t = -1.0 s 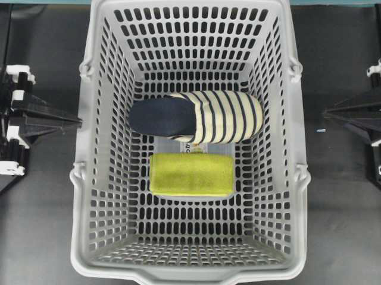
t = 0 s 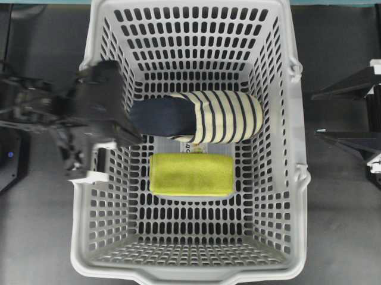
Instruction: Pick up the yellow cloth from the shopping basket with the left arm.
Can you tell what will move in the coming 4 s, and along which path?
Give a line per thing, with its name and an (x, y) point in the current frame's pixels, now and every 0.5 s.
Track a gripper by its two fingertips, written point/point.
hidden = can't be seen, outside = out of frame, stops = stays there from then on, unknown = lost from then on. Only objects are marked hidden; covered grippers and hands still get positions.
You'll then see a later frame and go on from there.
yellow cloth: (191, 175) (191, 175) (191, 175) (191, 174) (191, 172) (192, 170) (193, 149) (190, 140) (190, 140)
robot's left gripper: (154, 136)/(153, 141) (200, 126)/(197, 172) (210, 149)/(207, 191) (205, 156)/(202, 195) (196, 173)/(195, 186) (207, 166)/(206, 178) (205, 139)/(205, 153) stops
robot's right gripper: (328, 137)/(326, 89) (332, 134)/(329, 86) (337, 130)/(335, 81) (337, 130)/(335, 81) (336, 131)/(334, 84) (336, 130)/(334, 86) stops

